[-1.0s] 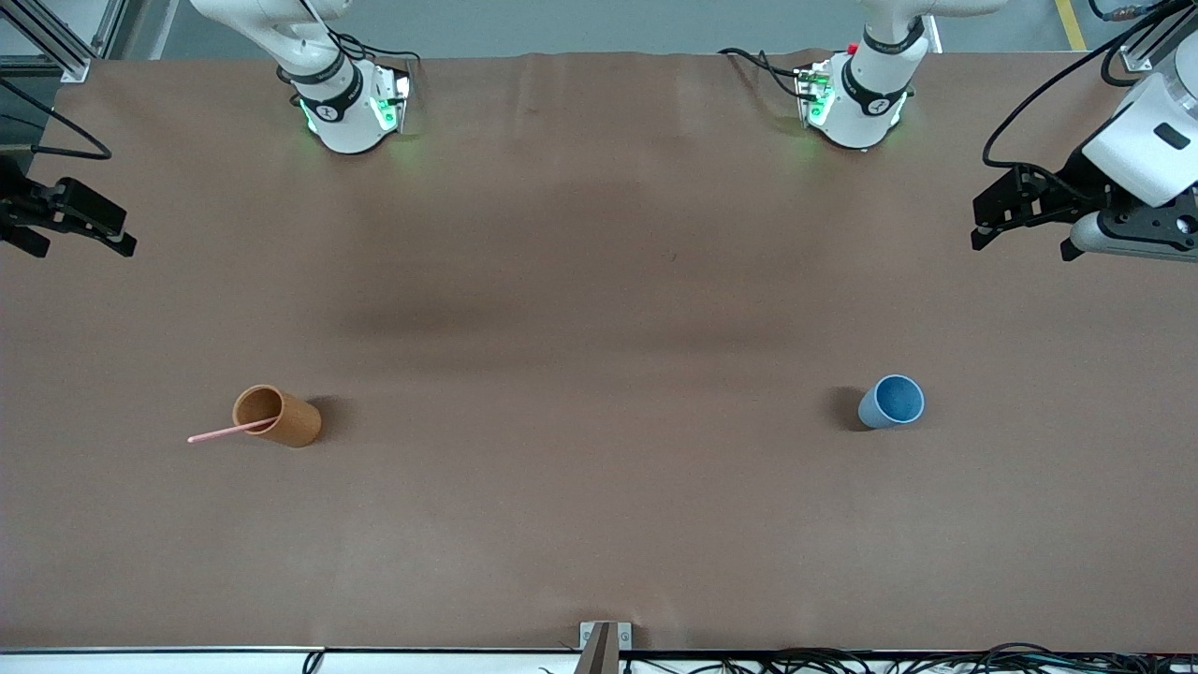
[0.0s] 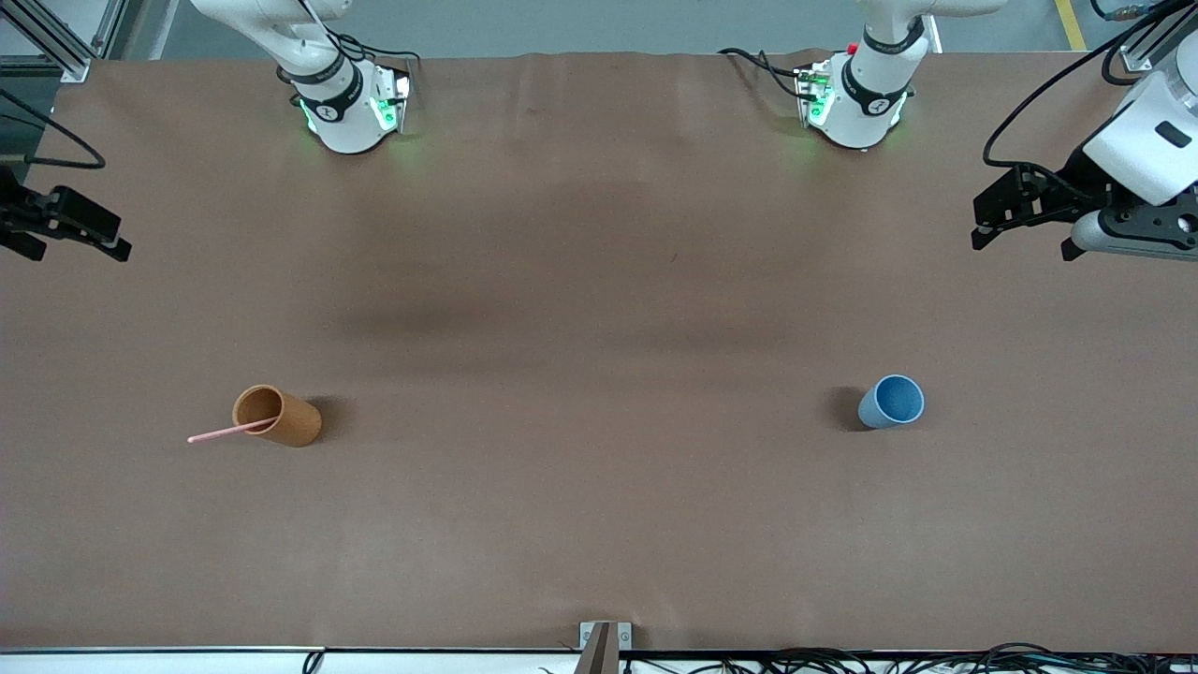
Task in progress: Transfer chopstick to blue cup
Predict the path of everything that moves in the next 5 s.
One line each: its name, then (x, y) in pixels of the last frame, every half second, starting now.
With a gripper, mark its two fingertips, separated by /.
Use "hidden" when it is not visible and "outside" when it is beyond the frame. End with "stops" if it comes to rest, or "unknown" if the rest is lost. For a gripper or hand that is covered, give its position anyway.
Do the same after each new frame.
pink chopstick: (243, 427) (243, 427) (243, 427) (243, 427) (243, 427) (243, 427) (231, 422) (201, 340) (193, 301) (194, 313) (247, 325)
blue cup: (891, 403) (891, 403) (891, 403) (891, 403) (889, 403) (855, 406) (716, 370) (647, 368) (640, 379) stops
robot's left gripper: (977, 244)/(1059, 254) (956, 336)/(1026, 341) (917, 390)/(974, 395) (895, 406)/(942, 407) (904, 410)/(913, 410) (871, 409)/(874, 409) (734, 368)/(736, 367) (661, 365)/(664, 364) (654, 375)/(657, 374) (651, 385)/(667, 379) (735, 377)/(794, 369)
robot's right gripper: (46, 253)/(125, 254) (74, 350)/(140, 357) (156, 417)/(206, 429) (173, 444)/(204, 453) (192, 445)/(199, 447) (200, 439)/(204, 441) (176, 437)/(181, 439) (139, 336)/(146, 337) (130, 277)/(138, 277) (131, 306)/(139, 306) (174, 310)/(182, 310)

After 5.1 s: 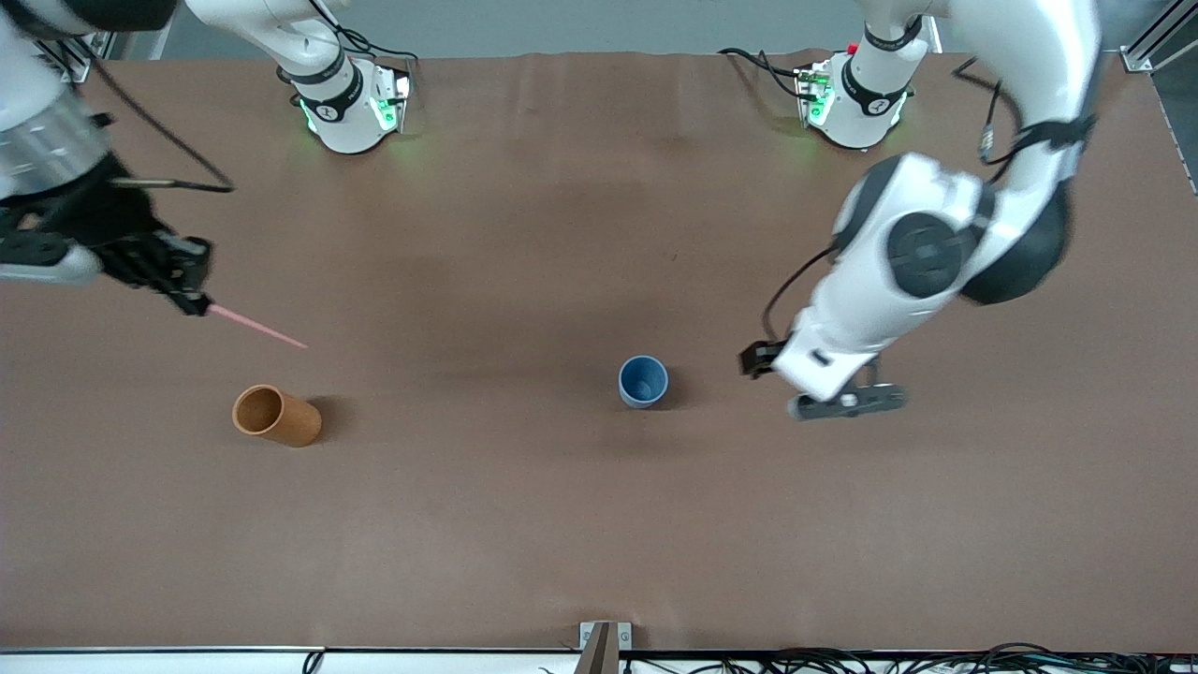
pink chopstick: (255, 326) (498, 315) (621, 349) (650, 326) (651, 346) (644, 346) stops
robot's left gripper: (757, 372)/(819, 366) (917, 322)/(992, 333) (960, 237)/(1044, 250) (963, 244)/(1045, 256) (963, 244)/(1046, 256) (964, 244)/(1047, 256) (964, 244)/(1047, 256) (962, 244)/(1044, 256) (966, 243)/(1048, 258) (983, 247)/(1065, 259) (988, 244)/(1072, 257)
robot's right gripper: (199, 309)/(206, 310) (468, 287)/(475, 289) (606, 327)/(613, 328) (642, 320)/(648, 321) (646, 335)/(658, 334) (605, 353)/(650, 351) (428, 331)/(502, 341) (139, 276)/(218, 298) (47, 219)/(123, 241) (44, 220)/(121, 240) (14, 227)/(95, 240)

